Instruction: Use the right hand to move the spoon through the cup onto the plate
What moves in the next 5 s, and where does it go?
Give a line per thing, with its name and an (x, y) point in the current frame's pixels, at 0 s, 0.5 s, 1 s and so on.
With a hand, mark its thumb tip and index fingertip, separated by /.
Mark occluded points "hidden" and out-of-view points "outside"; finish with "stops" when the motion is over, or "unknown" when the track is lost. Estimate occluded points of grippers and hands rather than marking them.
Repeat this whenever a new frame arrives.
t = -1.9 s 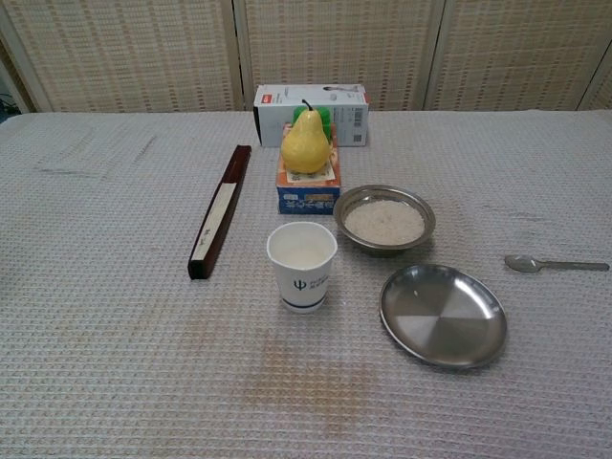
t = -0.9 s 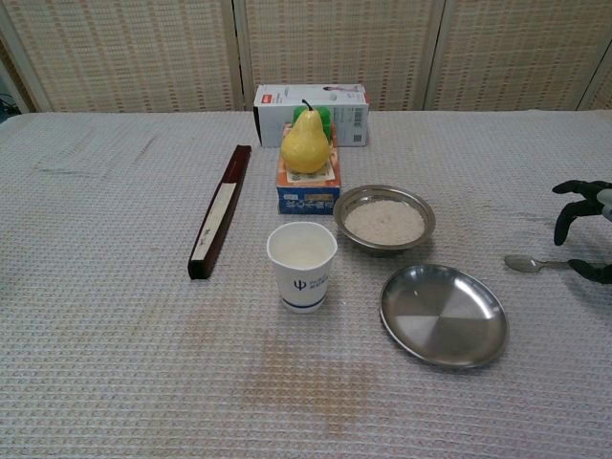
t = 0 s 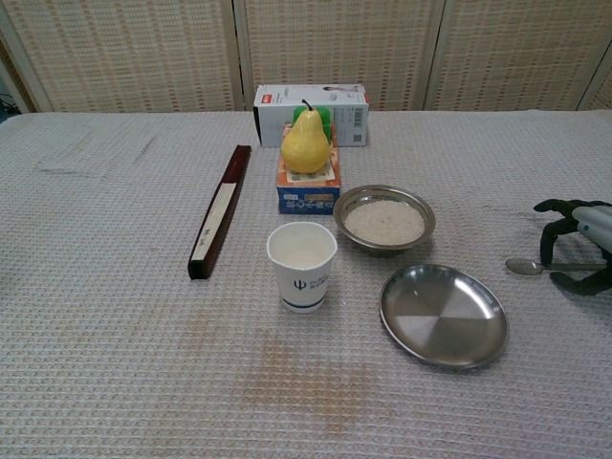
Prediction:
small metal spoon: (554, 267) (556, 268) (557, 269) (562, 241) (500, 184) (446, 172) (417, 191) (407, 202) (412, 209) (420, 208) (421, 203)
right robot hand: (553, 276)/(546, 263) (554, 274)/(549, 264) (554, 275)/(551, 265) (560, 248)/(556, 236) (501, 190)/(494, 180) (447, 178)/(439, 168) (419, 197)/(409, 187) (407, 210)/(397, 200) (408, 218)/(400, 208) (415, 216)/(409, 207) (418, 210)/(412, 201)

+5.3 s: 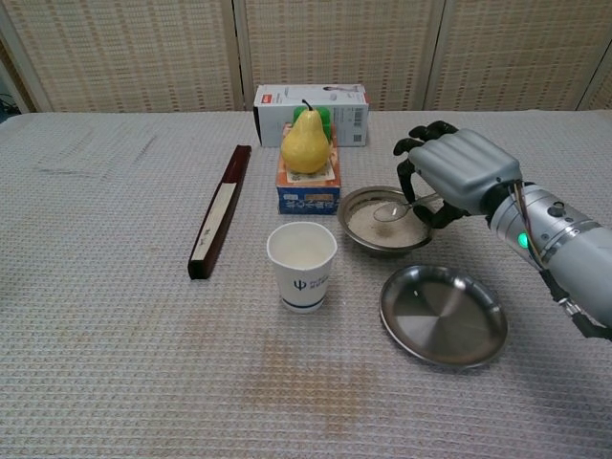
small metal spoon: (420, 202) (381, 187) (346, 192) (336, 203) (335, 209) (318, 199) (313, 198) (301, 194) (376, 170) (460, 243) (458, 279)
right robot hand: (416, 209)/(411, 201) (379, 194)/(373, 184) (343, 201)/(335, 191) (334, 212)/(324, 202) (338, 218)/(326, 208) (327, 208)/(312, 199) (323, 206)/(305, 201) (311, 211)/(291, 208) (376, 182)/(365, 173) (457, 253)/(448, 242) (468, 285)/(451, 265)

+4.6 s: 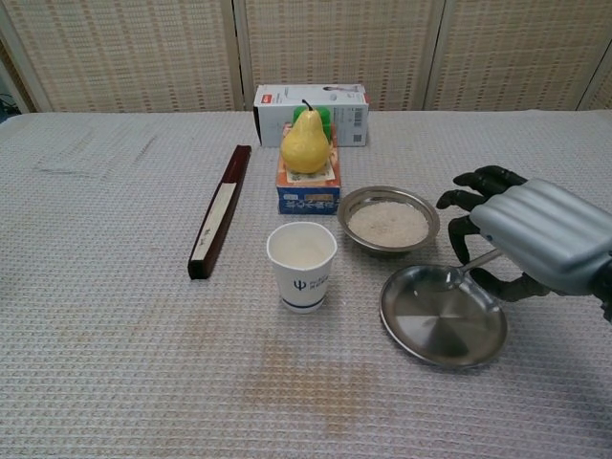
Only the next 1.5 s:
small metal spoon: (476, 262) (453, 284) (434, 301) (434, 301)
right robot hand: (473, 273)/(465, 261) (466, 288)/(448, 266) (461, 300)/(434, 271) outside

